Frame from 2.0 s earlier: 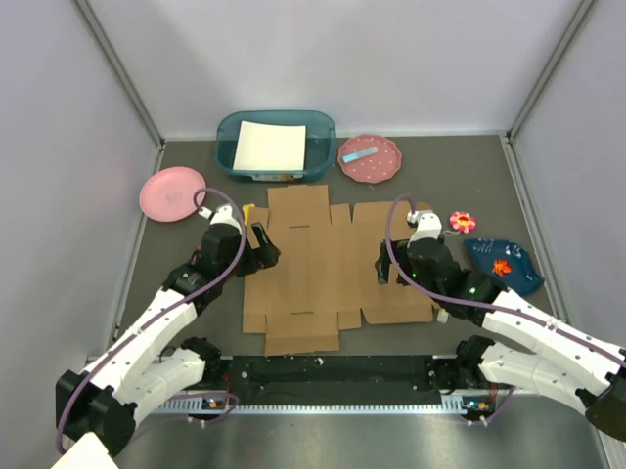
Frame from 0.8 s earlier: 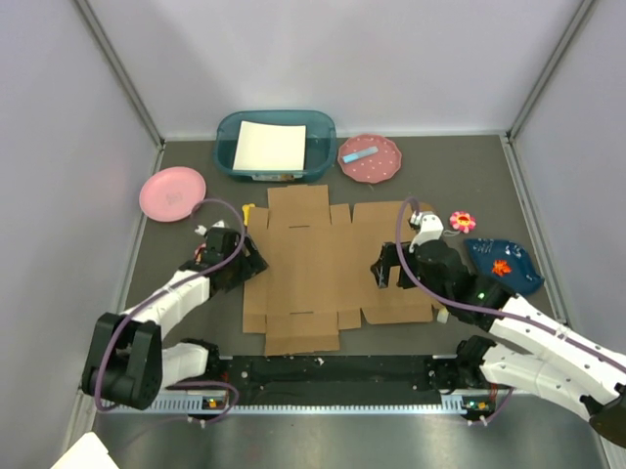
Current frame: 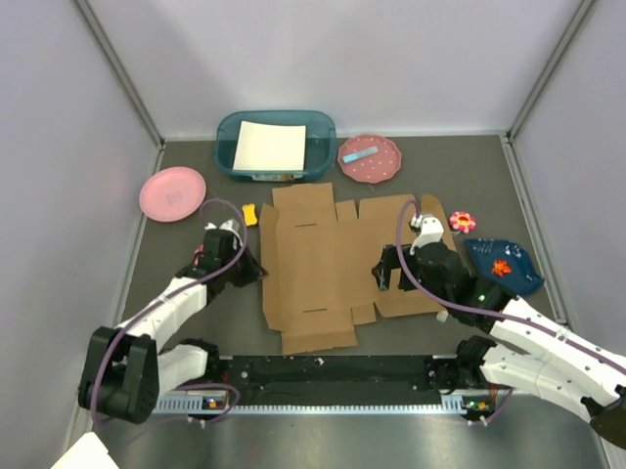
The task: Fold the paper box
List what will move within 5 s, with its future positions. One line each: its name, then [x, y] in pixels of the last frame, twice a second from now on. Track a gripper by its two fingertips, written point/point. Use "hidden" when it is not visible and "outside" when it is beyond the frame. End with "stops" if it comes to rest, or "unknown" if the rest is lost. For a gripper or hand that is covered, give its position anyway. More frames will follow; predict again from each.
brown cardboard box blank: [348, 265] [338, 240] [354, 210] [369, 186] [383, 252] [379, 273] [372, 275] [372, 275] [372, 275] [375, 263] [380, 236]
robot's left gripper: [266, 272]/[266, 272] [272, 223]/[272, 223] [284, 193]/[284, 193] [275, 174]/[275, 174] [304, 187]/[304, 187] [322, 175]/[329, 173] [270, 191]/[289, 184] [249, 280]/[269, 259] [268, 280]/[283, 267] [285, 241]/[285, 241] [308, 178]/[308, 178]
robot's right gripper: [374, 268]/[406, 263] [389, 224]/[423, 218] [433, 213]/[468, 206] [480, 211]/[513, 202] [488, 233]/[515, 212] [460, 242]/[489, 221] [443, 240]/[475, 223] [408, 240]/[440, 226] [409, 244]/[440, 231] [413, 242]/[445, 230] [434, 233]/[466, 218]

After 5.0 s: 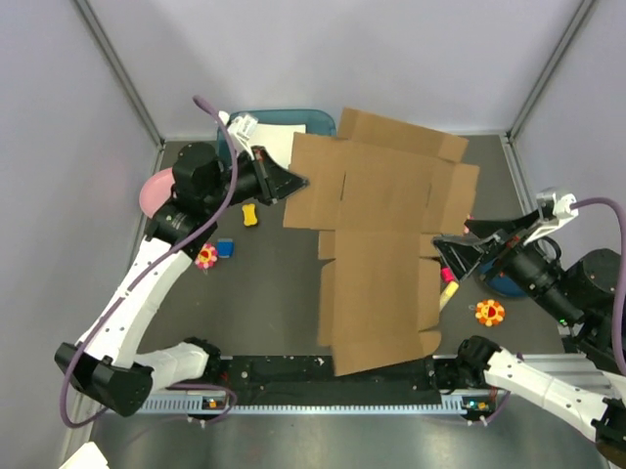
brown cardboard box blank: [380, 234] [363, 267] [347, 284] [338, 289] [346, 289] [349, 284] [353, 285] [344, 289] [335, 293] [328, 297] [330, 301]
robot's left gripper: [306, 179]/[306, 179] [287, 202]/[287, 202] [278, 217]/[278, 217] [279, 238]/[279, 238] [277, 239]/[277, 239] [279, 235]/[279, 235] [284, 237]/[284, 237] [284, 238]/[284, 238] [284, 238]/[284, 238] [275, 232]/[292, 237] [258, 233]/[281, 235]
robot's right gripper: [434, 234]/[466, 219] [429, 247]/[460, 231] [411, 259]/[441, 245] [390, 264]/[420, 253] [380, 246]/[413, 233] [337, 201]/[367, 177] [339, 185]/[364, 163] [330, 202]/[348, 183] [334, 196]/[339, 191] [341, 203]/[341, 203] [352, 208]/[352, 208]

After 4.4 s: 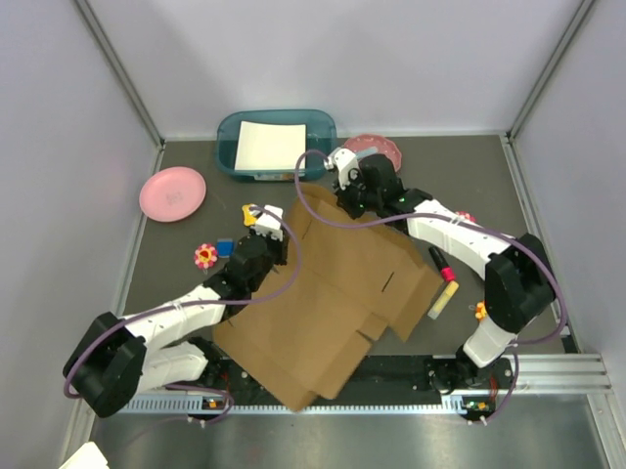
brown cardboard box blank: [328, 296] [330, 300] [332, 304] [334, 307] [336, 310] stops
robot's left gripper: [280, 233]/[289, 235] [258, 236]/[281, 238] [266, 231]/[290, 233] [266, 223]/[291, 226] [260, 198]/[292, 202] [295, 184]/[319, 195] [317, 185]/[329, 194] [320, 203]/[324, 206] [333, 225]/[335, 226] [332, 223]/[334, 225] [283, 236]/[298, 241]
robot's right gripper: [338, 202]/[338, 202] [351, 206]/[351, 206] [352, 217]/[352, 217] [352, 216]/[352, 216] [355, 217]/[355, 217] [354, 219]/[354, 219] [354, 222]/[354, 222] [355, 220]/[355, 220] [352, 221]/[352, 221] [351, 221]/[351, 221] [356, 224]/[356, 224]

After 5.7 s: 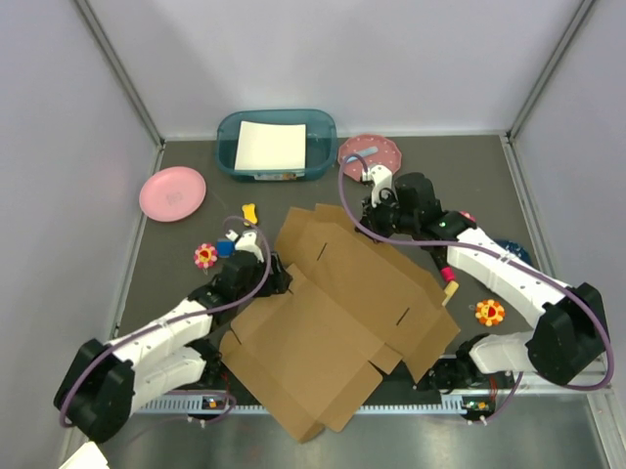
brown cardboard box blank: [335, 319] [340, 320] [341, 320] [355, 321] [356, 314] [352, 299] [350, 301] stops
robot's left gripper: [269, 279]/[290, 277] [283, 277]/[295, 276] [297, 280]/[298, 280] [314, 287]/[317, 288] [285, 245]/[310, 250] [262, 250]/[288, 248] [256, 247]/[283, 243] [256, 243]/[284, 238] [262, 236]/[291, 233] [274, 228]/[303, 230] [276, 218]/[303, 222]

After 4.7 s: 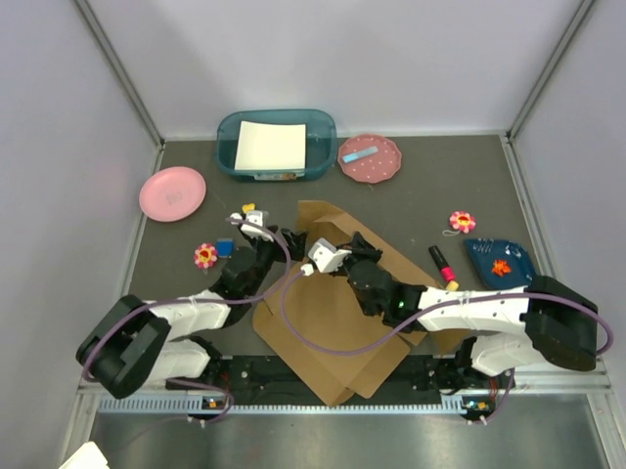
brown cardboard box blank: [351, 305] [351, 305] [351, 305] [351, 305] [352, 305] [352, 306] [354, 310] [357, 312] [361, 314] [365, 317] [365, 319]
robot's left gripper: [277, 225]/[305, 229] [289, 215]/[313, 223] [304, 217]/[309, 219] [307, 214]/[311, 216] [305, 226]/[313, 231] [311, 233]/[311, 233] [308, 238]/[308, 238] [312, 248]/[312, 248] [323, 252]/[323, 252] [328, 257]/[331, 258] [323, 263]/[332, 268]
robot's right gripper: [355, 233]/[355, 233] [355, 234]/[355, 234] [355, 234]/[355, 234] [355, 234]/[355, 234] [356, 233]/[356, 233] [356, 233]/[356, 233] [359, 233]/[359, 233] [361, 233]/[361, 233] [366, 235]/[366, 235] [365, 245]/[365, 245] [363, 248]/[363, 248]

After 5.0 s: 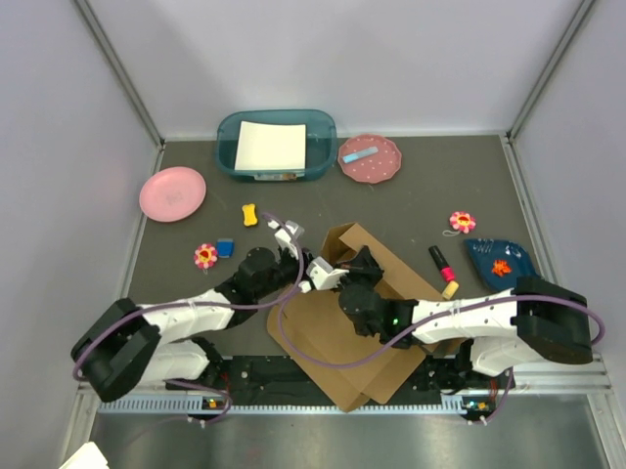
robot's left gripper: [324, 263]/[333, 268] [293, 255]/[304, 259] [315, 242]/[320, 244] [335, 241]/[339, 243] [322, 252]/[333, 256] [323, 261]/[337, 269] [333, 241]/[348, 252] [340, 241]/[353, 251] [348, 243]/[348, 243] stops

